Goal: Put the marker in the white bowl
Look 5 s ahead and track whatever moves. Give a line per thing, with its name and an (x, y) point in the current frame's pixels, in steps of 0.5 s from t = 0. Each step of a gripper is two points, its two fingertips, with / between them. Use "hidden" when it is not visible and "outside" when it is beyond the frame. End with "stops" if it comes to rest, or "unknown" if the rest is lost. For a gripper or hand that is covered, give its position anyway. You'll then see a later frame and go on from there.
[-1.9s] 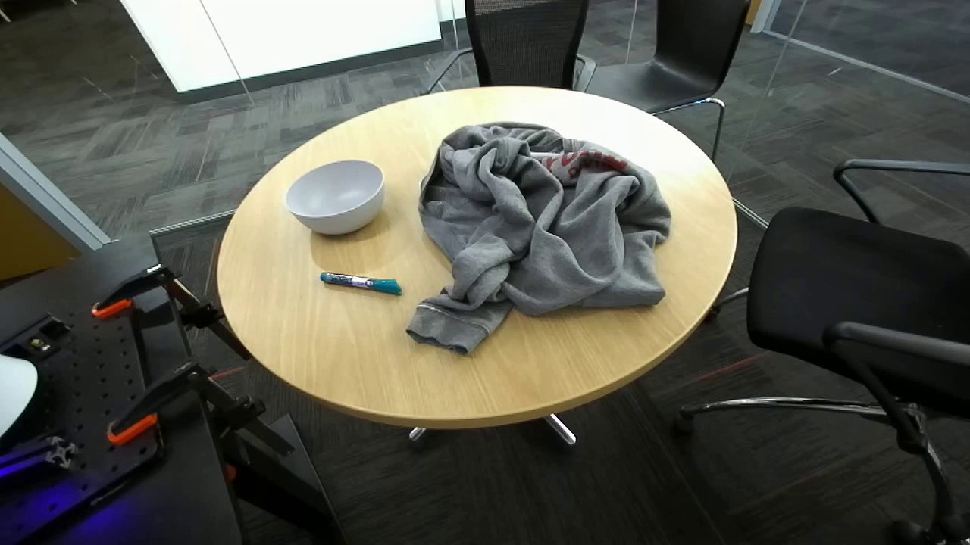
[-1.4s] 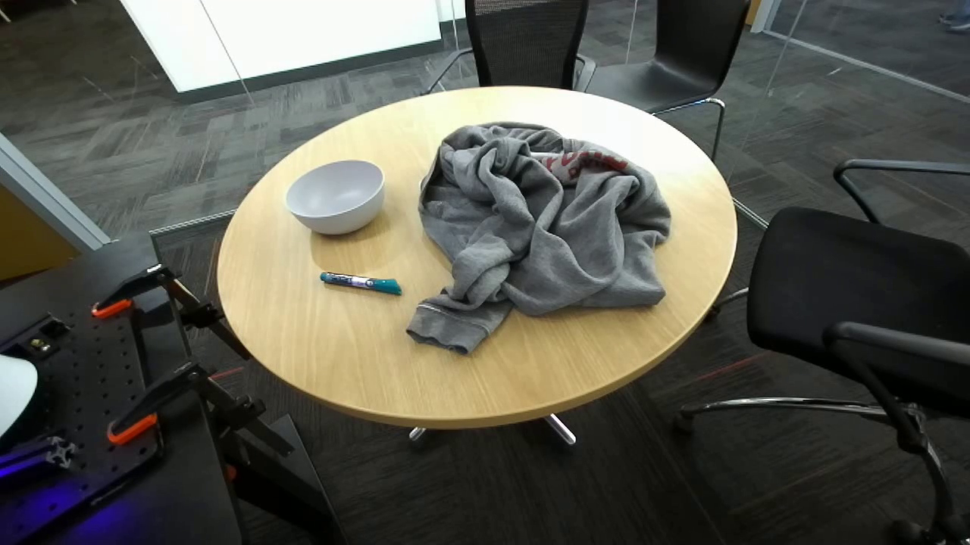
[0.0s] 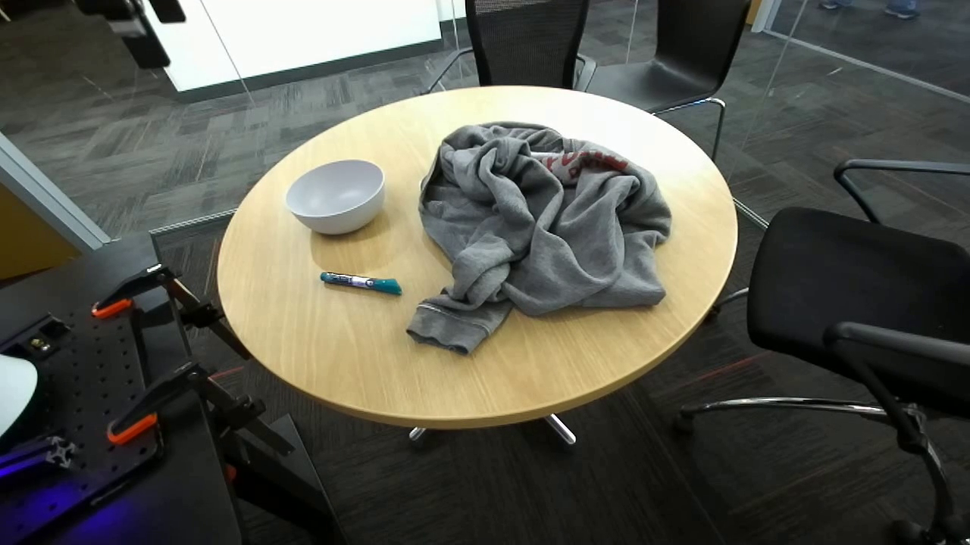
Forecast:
gripper: (162, 65)/(176, 24) (163, 82)/(181, 41) (180, 157)/(210, 111) (221, 177)/(247, 128) (241, 212)/(267, 165) (271, 227)/(296, 181) (294, 238)/(318, 194) (320, 248)/(345, 205) (335, 266)/(361, 223) (342, 281)/(368, 240) (350, 288)/(376, 247)

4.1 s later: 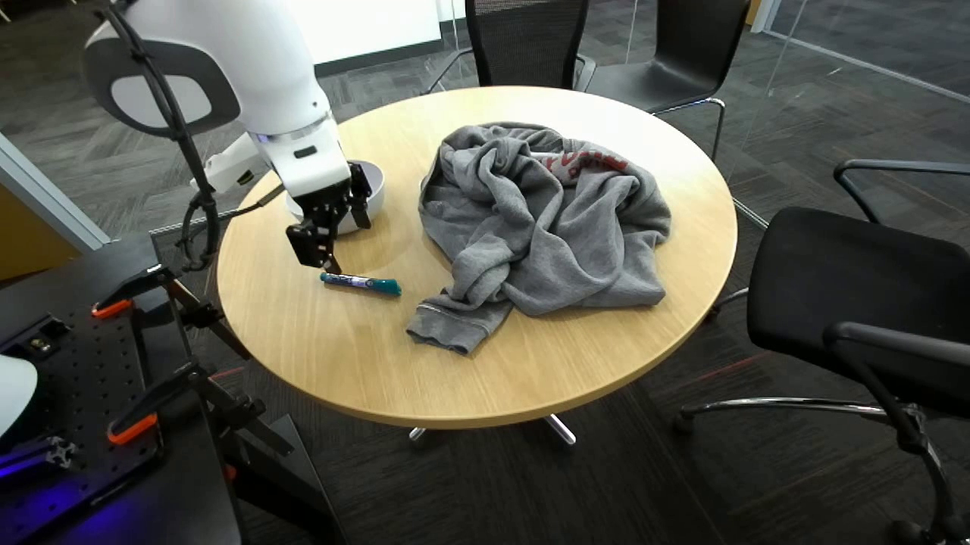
teal marker: (361, 283) (361, 283) (362, 280) (363, 278) (365, 255) (367, 228) (369, 200) (344, 163) (318, 135) (305, 150) (309, 169)
gripper: (337, 271)/(363, 229) (344, 284)/(370, 242) (352, 289)/(378, 248) (366, 288)/(381, 263) (375, 279)/(380, 271) (378, 256)/(383, 248) (377, 211)/(381, 203) (359, 163)/(361, 155) (325, 140)/(326, 133) (314, 156)/(315, 149) (316, 175)/(317, 169)

